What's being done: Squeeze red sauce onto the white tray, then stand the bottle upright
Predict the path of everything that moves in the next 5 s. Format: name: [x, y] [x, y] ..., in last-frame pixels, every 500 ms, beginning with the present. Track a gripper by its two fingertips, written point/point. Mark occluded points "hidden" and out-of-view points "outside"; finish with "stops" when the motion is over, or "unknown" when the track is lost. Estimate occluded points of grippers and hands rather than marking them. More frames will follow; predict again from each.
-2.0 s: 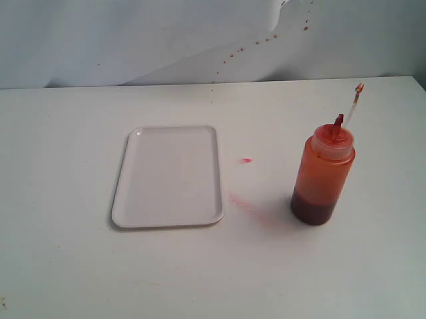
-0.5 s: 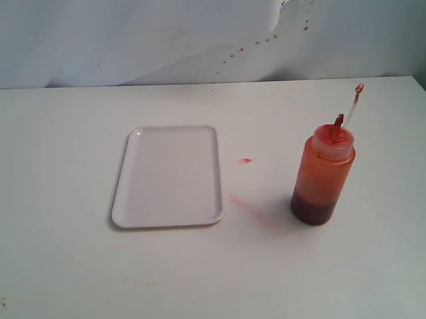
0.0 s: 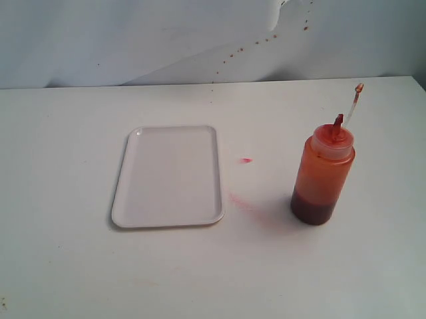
robot's left gripper: outside outside outside outside [51, 83]/[51, 83] [214, 139]/[214, 139] [277, 171]/[277, 171] [263, 146]/[280, 191] [264, 151]/[282, 199] [274, 162]/[295, 209] [295, 165]/[324, 209]

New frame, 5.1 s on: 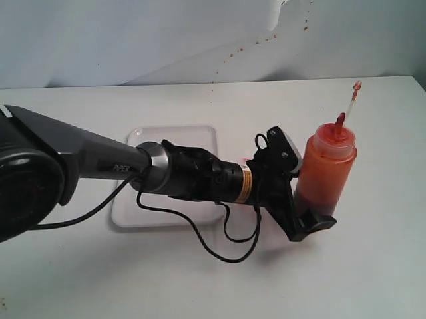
red sauce squeeze bottle: [325, 173] [326, 173] [328, 171] [329, 169] [333, 152] [349, 120] [210, 65] [137, 114] [128, 110] [130, 123] [126, 130]
robot's left gripper: [302, 173]/[329, 219] [300, 175]/[331, 218] [305, 175]/[342, 210] [305, 175]/[342, 209] [312, 185]/[334, 213] [321, 138]/[342, 172] [207, 104]/[233, 133] [121, 139]/[148, 168] [102, 131]/[131, 161] [104, 130]/[129, 164] [87, 140]/[112, 172]

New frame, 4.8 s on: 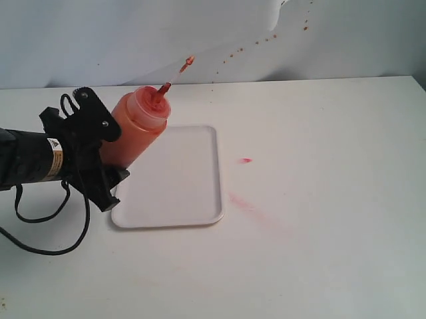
red sauce squeeze bottle: [131, 131] [118, 128] [122, 110] [117, 105] [110, 94] [106, 69] [114, 68] [124, 77] [132, 80] stops
robot's left gripper: [100, 141]/[123, 174] [77, 135]/[103, 168] [79, 117]/[103, 151] [57, 83]/[79, 122] [66, 74]/[70, 117] [62, 17]/[46, 59] [90, 8]/[61, 40] [107, 17]/[72, 40] [130, 20]/[93, 41] stops
robot's right gripper: outside outside outside outside outside outside [272, 5]/[272, 5] [261, 49]/[264, 49] [202, 108]/[218, 85] [185, 89]/[211, 66] [155, 80]/[189, 55]

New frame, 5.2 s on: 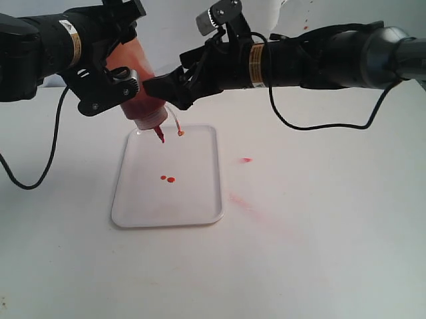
robot's right gripper: [146, 85]/[180, 58] [145, 91]/[181, 64] [129, 81]/[165, 55] [118, 86]/[157, 58] [112, 87]/[147, 56] [101, 92]/[129, 63] [108, 91]/[128, 71] [108, 91]/[127, 71] [103, 95]/[131, 68] stops

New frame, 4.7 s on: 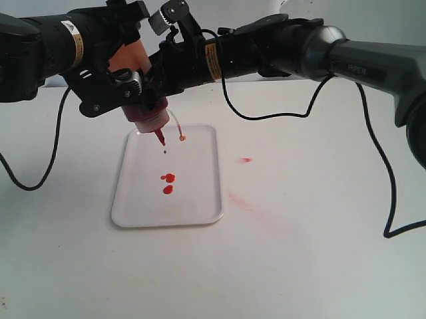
red sauce squeeze bottle: [137, 84] [136, 83] [136, 83] [137, 83] [140, 82] [141, 82] [144, 81] [147, 82] [148, 87] [142, 127] [150, 133]
robot's left gripper: [132, 21]/[95, 41] [132, 21]/[94, 41] [132, 21]/[94, 41] [133, 22]/[95, 41] [134, 22]/[96, 42] [120, 32]/[85, 57] [109, 24]/[89, 63] [103, 36]/[91, 79] [99, 54]/[99, 98] [111, 115]/[114, 156] [129, 109]/[136, 150]
robot's right gripper: [103, 95]/[132, 68] [108, 90]/[128, 71] [108, 90]/[128, 71] [103, 95]/[131, 71] [106, 92]/[136, 67] [194, 53]/[211, 49] [215, 47]/[217, 47] [262, 82]/[262, 82] [273, 145]/[273, 145] [272, 115]/[272, 115] [272, 109]/[272, 109]

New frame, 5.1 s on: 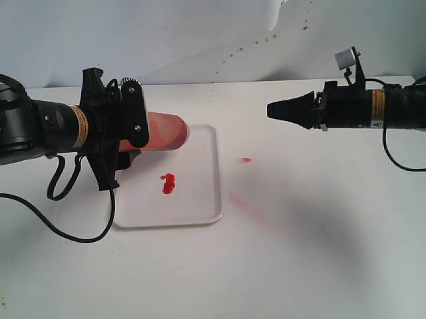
red sauce squeeze bottle: [152, 132] [157, 129] [162, 127] [165, 126] [160, 128] [146, 135] [132, 142] [127, 151] [127, 161] [128, 171] [128, 175]
robot's left gripper: [129, 109]/[136, 150] [134, 107]/[141, 148] [138, 105]/[146, 147] [144, 103]/[151, 145] [145, 102]/[152, 144] [133, 105]/[140, 147] [100, 115]/[110, 156] [89, 172]/[101, 210] [98, 179]/[108, 216] [108, 174]/[119, 210] [107, 174]/[119, 210]
robot's right gripper: [267, 111]/[268, 110] [212, 155]/[226, 128] [198, 156]/[207, 104] [172, 154]/[180, 102] [169, 144]/[179, 105] [172, 139]/[180, 103] [168, 139]/[170, 100] [156, 164]/[151, 124] [154, 154]/[146, 112] [161, 149]/[152, 107] [161, 150]/[152, 108]

